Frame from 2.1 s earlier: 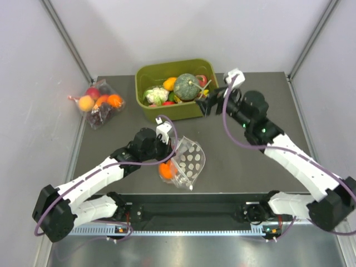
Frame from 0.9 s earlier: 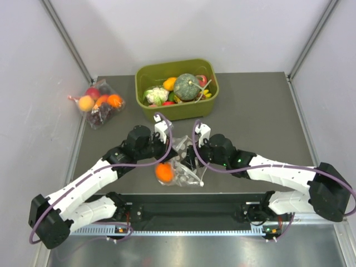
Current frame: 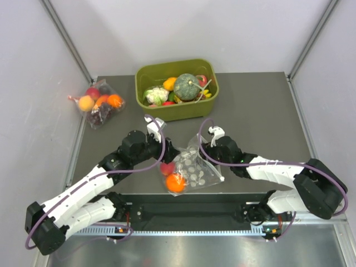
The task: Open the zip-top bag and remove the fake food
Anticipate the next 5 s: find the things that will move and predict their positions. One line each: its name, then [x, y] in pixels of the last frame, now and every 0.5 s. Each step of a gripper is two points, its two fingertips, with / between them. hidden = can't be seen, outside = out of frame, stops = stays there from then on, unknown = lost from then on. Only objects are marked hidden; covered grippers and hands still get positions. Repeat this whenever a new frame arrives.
clear polka-dot zip-top bag: [190, 167] [191, 167] [191, 169] [190, 171] [189, 173] [188, 175] [185, 176] [183, 179] [181, 182] stops
red fake apple: [167, 167] [169, 167] [172, 164] [177, 163] [179, 163] [181, 162] [180, 163] [179, 168] [179, 174] stops
robot's left gripper: [169, 145]/[180, 151] [157, 162]/[169, 164] [162, 171]/[168, 172] [171, 171]/[171, 171] [175, 169]/[175, 169] [172, 166]/[172, 166] [171, 166]/[171, 166] [172, 168]/[172, 168] stops
robot's right gripper: [196, 159]/[207, 156] [194, 158]/[205, 154] [193, 159]/[203, 155] [185, 173]/[193, 165] [179, 180]/[186, 172] [184, 182]/[193, 173] [184, 189]/[193, 179] [178, 189]/[187, 178] [171, 190]/[181, 178] [166, 191]/[176, 179] [170, 188]/[179, 178]

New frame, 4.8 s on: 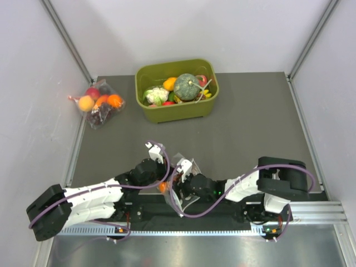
clear polka-dot zip-top bag: [179, 183] [183, 181] [185, 178] [185, 177] [182, 178] [181, 179] [180, 179] [180, 179] [185, 177] [187, 175] [186, 174]
fake orange: [169, 186] [185, 179] [187, 177] [187, 176] [186, 178] [185, 180] [187, 182] [186, 183] [195, 176] [210, 174] [219, 130]
red fake apple: [177, 177] [181, 170] [179, 165] [178, 163] [179, 164] [180, 165] [179, 166] [179, 168] [180, 169] [177, 168] [175, 167]
robot's left gripper: [175, 169]/[175, 169] [172, 167]/[172, 167] [169, 165]/[169, 165] [168, 165]/[168, 165] [169, 165]/[169, 165] [170, 166]/[170, 166] [171, 167]/[171, 167] [172, 167]/[172, 167] [169, 165]/[169, 165] [165, 164]/[165, 164] [164, 164]/[164, 164]
robot's right gripper: [167, 189]/[175, 180] [182, 184]/[192, 174] [202, 176]/[206, 173] [199, 182]/[204, 177] [187, 179]/[194, 171] [180, 184]/[190, 171] [178, 188]/[190, 173] [177, 188]/[187, 175] [183, 180]/[194, 167] [201, 179]/[212, 167] [211, 135]/[227, 127]

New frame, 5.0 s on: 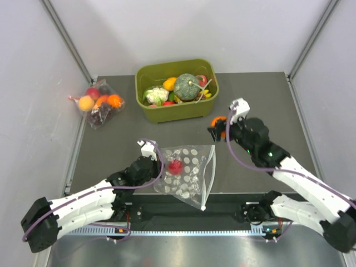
clear polka-dot zip-top bag: [186, 174] [185, 173] [184, 171] [184, 171] [185, 172] [185, 172] [181, 168] stops
fake orange: [220, 126] [206, 99] [199, 91] [203, 92] [205, 93] stops
red fake apple: [175, 167] [175, 166] [174, 165] [174, 165] [174, 165] [174, 163] [171, 162] stops
green fake melon: [186, 87] [185, 87] [179, 83] stops
robot's left gripper: [164, 164]/[164, 164] [163, 165]/[163, 165] [162, 164]/[162, 164] [162, 164]/[162, 164] [162, 163]/[162, 163] [162, 159]/[162, 159] stops
robot's right gripper: [209, 127]/[225, 120] [194, 95]/[208, 90] [191, 93]/[205, 88] [192, 92]/[209, 86] [198, 87]/[216, 78] [198, 140]/[214, 129] [199, 162]/[208, 155] [201, 165]/[206, 161] [199, 168]/[203, 164] [201, 172]/[208, 163] [205, 173]/[209, 168]

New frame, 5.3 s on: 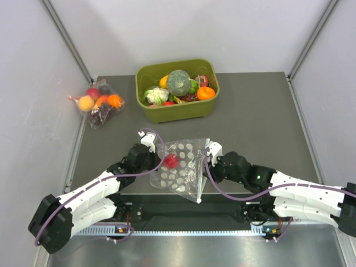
clear polka-dot zip-top bag: [180, 167] [179, 168] [180, 168] [181, 167] [180, 166] [180, 165] [180, 165] [178, 164] [175, 157] [176, 153] [178, 151]
red fake apple: [171, 161] [173, 161] [176, 160] [180, 161] [182, 161] [184, 161] [187, 161] [195, 161] [211, 161] [214, 140] [213, 112]
robot's left gripper: [161, 160]/[161, 160] [163, 160]/[163, 160] [167, 160]/[167, 160] [171, 161]/[171, 161] [173, 161]/[173, 161] [174, 161]/[174, 161] [172, 158]/[172, 158] [164, 153]/[164, 153] [154, 150]/[154, 150] [147, 150]/[156, 149] [140, 141]/[157, 140]
robot's right gripper: [203, 173]/[206, 168] [197, 171]/[201, 166] [186, 173]/[195, 161] [181, 171]/[191, 160] [175, 166]/[186, 155] [176, 166]/[184, 158] [178, 163]/[186, 154] [188, 168]/[196, 158] [204, 167]/[214, 159] [213, 146]/[226, 139] [208, 117]/[221, 111]

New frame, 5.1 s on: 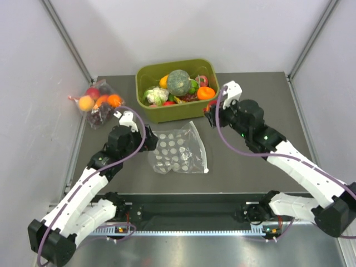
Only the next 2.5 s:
red fake apple: [212, 107] [198, 80] [191, 86] [187, 92] stops
green fake melon: [179, 83] [179, 83] [174, 81] stops
robot's left gripper: [139, 139]/[157, 138] [131, 131]/[151, 134] [132, 135]/[151, 137] [130, 134]/[150, 137] [124, 132]/[144, 133] [118, 126]/[139, 126]
robot's right gripper: [207, 112]/[219, 105] [193, 82]/[205, 77] [188, 89]/[203, 83] [192, 89]/[208, 83] [221, 96]/[242, 89] [241, 129]/[262, 126]

